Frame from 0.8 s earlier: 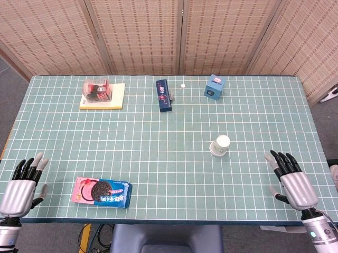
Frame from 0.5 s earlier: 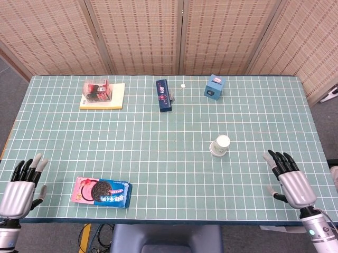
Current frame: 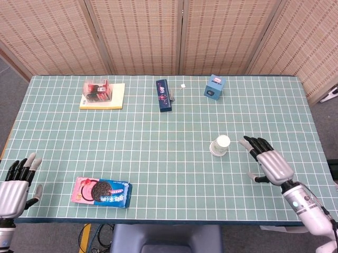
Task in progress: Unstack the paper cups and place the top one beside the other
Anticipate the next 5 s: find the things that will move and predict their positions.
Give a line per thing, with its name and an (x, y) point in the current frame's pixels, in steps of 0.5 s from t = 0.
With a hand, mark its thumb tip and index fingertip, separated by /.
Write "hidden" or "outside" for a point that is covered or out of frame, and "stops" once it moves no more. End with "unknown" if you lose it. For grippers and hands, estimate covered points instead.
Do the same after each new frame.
white paper cup with green print: (220, 145) (220, 145) (220, 145) (220, 145) (220, 145) (220, 145) (220, 144) (219, 142) (231, 136) (247, 137) (246, 143)
left robot hand: (40, 186)/(41, 159) (37, 186)/(37, 159) (37, 186)/(36, 159) (36, 186)/(35, 159) (35, 185)/(34, 159) (34, 185)/(33, 159) (34, 186)/(33, 159) (34, 186)/(33, 159) (35, 184)/(35, 157) stops
right robot hand: (249, 173)/(239, 141) (236, 159)/(226, 128) (231, 155)/(222, 125) (230, 155)/(223, 126) (228, 153)/(221, 127) (227, 152)/(220, 130) (227, 149)/(219, 132) (225, 147)/(218, 130) (238, 142)/(231, 124) (254, 143)/(248, 125) (253, 147)/(249, 131)

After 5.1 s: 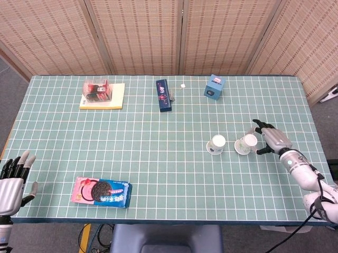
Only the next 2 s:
right robot hand: (252, 148)/(248, 133) (248, 148)/(243, 132) (247, 151)/(241, 123) (262, 161)/(259, 130) (275, 175)/(273, 142)

